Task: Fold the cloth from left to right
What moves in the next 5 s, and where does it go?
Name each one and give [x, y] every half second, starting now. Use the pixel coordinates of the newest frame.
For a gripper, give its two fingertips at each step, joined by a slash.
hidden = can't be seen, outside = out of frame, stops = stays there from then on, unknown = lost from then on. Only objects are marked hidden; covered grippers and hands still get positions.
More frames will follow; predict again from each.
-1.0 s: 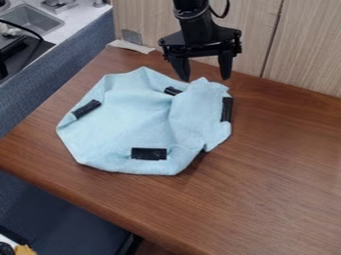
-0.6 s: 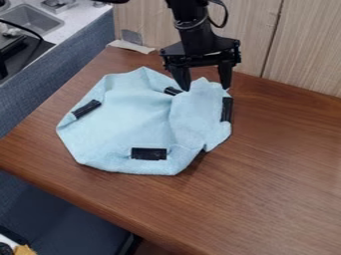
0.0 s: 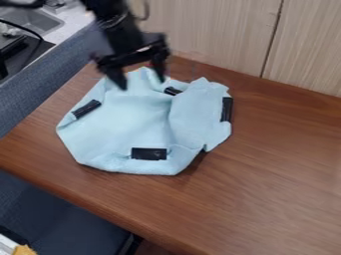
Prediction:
light blue cloth with black tape: [147, 122] [147, 122] [147, 122] [147, 121] [147, 121] [156, 119] [170, 117] [191, 116] [197, 115] [197, 115] [185, 114]
black robot gripper: [125, 89]/[163, 83] [89, 110]/[126, 102] [66, 122]/[102, 113] [70, 120]/[95, 114] [74, 118]/[88, 115] [103, 105]/[111, 103] [147, 85]/[155, 83] [197, 96]/[205, 95] [205, 115]/[215, 115] [206, 117]/[222, 118] [193, 118]/[227, 120]

